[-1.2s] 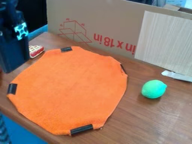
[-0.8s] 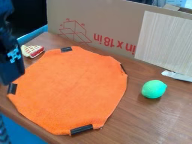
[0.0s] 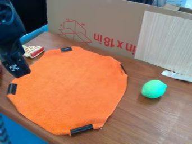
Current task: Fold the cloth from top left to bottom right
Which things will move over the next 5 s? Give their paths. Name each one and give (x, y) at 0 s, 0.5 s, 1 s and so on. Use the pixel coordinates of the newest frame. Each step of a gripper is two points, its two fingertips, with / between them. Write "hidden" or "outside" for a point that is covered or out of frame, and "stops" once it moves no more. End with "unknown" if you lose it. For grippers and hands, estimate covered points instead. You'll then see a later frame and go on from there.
orange cloth with black tape: (69, 88) (69, 88) (69, 88) (69, 88) (69, 88) (69, 88) (69, 88) (69, 88) (68, 85) (67, 82) (67, 82)
black robot gripper: (24, 75)/(21, 72) (33, 68)/(29, 65) (38, 59)/(35, 57) (42, 50)/(39, 49) (51, 49)/(48, 47) (59, 50)/(57, 48) (64, 52)/(62, 49) (67, 53)/(65, 51) (68, 53)/(66, 51) (66, 50)/(64, 49) (64, 50)/(61, 49)

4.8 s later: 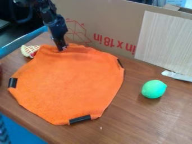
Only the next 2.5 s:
orange cloth with black tape: (67, 82) (67, 82) (67, 88) (68, 93) (68, 94) (68, 95)
black robot gripper: (63, 50)/(61, 49) (65, 55)/(63, 54) (69, 81)/(67, 78) (68, 99)/(66, 96) (71, 113)/(68, 110) (73, 126)/(70, 123)

